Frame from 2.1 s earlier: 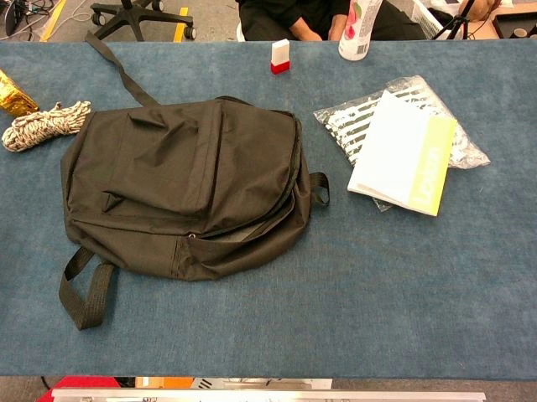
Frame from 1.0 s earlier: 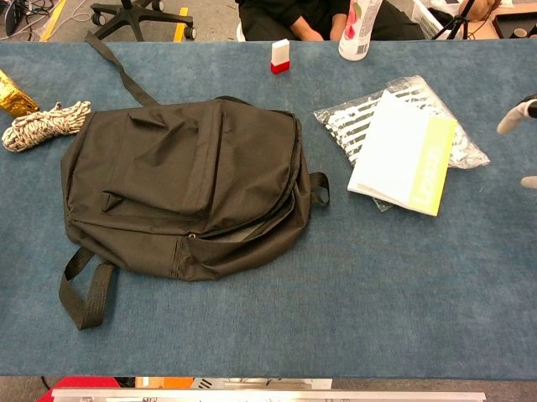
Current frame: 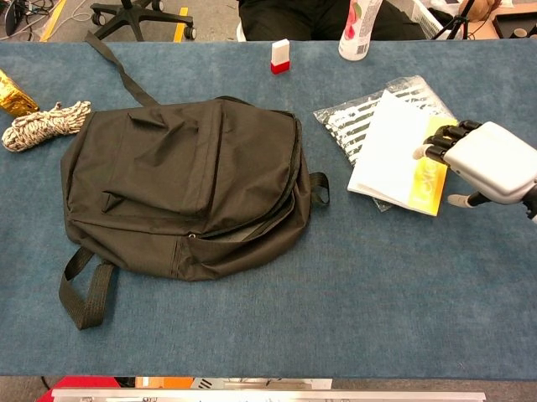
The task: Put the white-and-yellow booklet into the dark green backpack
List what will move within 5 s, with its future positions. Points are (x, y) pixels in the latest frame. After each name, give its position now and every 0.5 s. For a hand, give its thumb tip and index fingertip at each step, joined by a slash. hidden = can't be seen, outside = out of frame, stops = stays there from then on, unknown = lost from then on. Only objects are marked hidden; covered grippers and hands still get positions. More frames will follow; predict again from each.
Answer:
white-and-yellow booklet: (403, 153) (398, 150) (380, 136) (377, 123) (411, 103) (446, 79) (469, 57) (474, 50) (472, 50) (475, 46) (482, 44)
left robot hand: outside outside outside outside outside outside (147, 213)/(190, 152) (183, 215)/(226, 145) (217, 220)/(255, 150) (247, 222)/(277, 150) (258, 227)/(284, 156)
right robot hand: (449, 199)/(415, 157) (422, 193)/(394, 160) (406, 162)/(388, 139) (396, 136)/(384, 122) (425, 95)/(418, 78) (463, 59)/(460, 40) (493, 33)/(492, 14) (499, 23)/(498, 3) (496, 21)/(495, 3) (501, 16)/(500, 0) (512, 13)/(509, 0)

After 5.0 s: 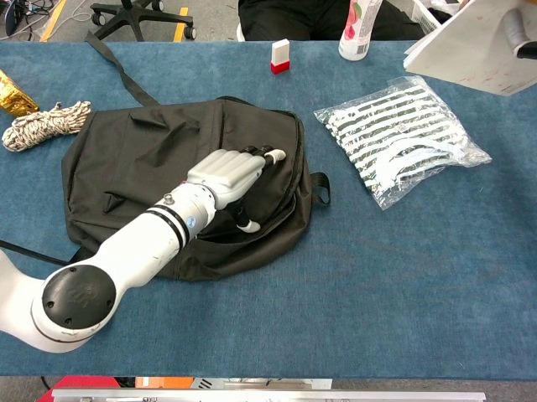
white-and-yellow booklet: (482, 44) (485, 45) (482, 47) (448, 52) (375, 68) (310, 101) (253, 116) (250, 133) (254, 144) (256, 149) (253, 147)
dark green backpack: (187, 188) (187, 187) (189, 183) (197, 175) (212, 167) (215, 162) (213, 159) stops
left robot hand: (258, 227)/(284, 156) (251, 209)/(276, 137) (238, 167)/(245, 129) (228, 139)/(224, 109) (228, 115)/(216, 82) (215, 102)/(202, 68) (202, 96)/(188, 61) (196, 94)/(181, 60) (194, 93)/(180, 61) (190, 93)/(176, 62) (186, 92)/(172, 62)
right robot hand: (512, 13)/(509, 0) (518, 12)/(514, 0) (521, 10)/(517, 0) (477, 20)/(476, 3) (394, 43)/(389, 19) (318, 78)/(307, 58) (252, 91)/(235, 74) (247, 116)/(229, 100) (249, 132)/(233, 116) (259, 138)/(244, 121) (265, 140)/(254, 124)

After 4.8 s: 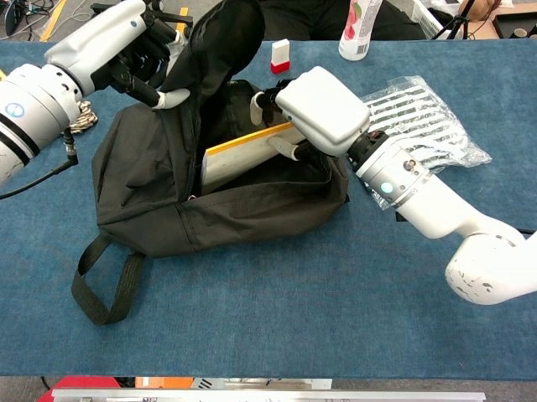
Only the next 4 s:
white-and-yellow booklet: (257, 151) (247, 140) (234, 138) (231, 149) (235, 166) (243, 180) (243, 192) stops
dark green backpack: (212, 158) (210, 158) (204, 157) (201, 157) (203, 159) (205, 170) (206, 184) stops
left robot hand: (188, 93)/(174, 62) (184, 91)/(171, 61) (181, 89)/(167, 60) (179, 88)/(165, 61) (179, 91)/(166, 63) (185, 115)/(176, 89) (214, 161)/(230, 103) (160, 143)/(187, 75) (36, 157)/(46, 100)
right robot hand: (270, 140)/(256, 122) (257, 139)/(251, 126) (235, 147)/(233, 136) (237, 160)/(211, 129) (268, 153)/(223, 86) (347, 115)/(309, 25) (445, 70)/(448, 2) (498, 73)/(533, 0) outside

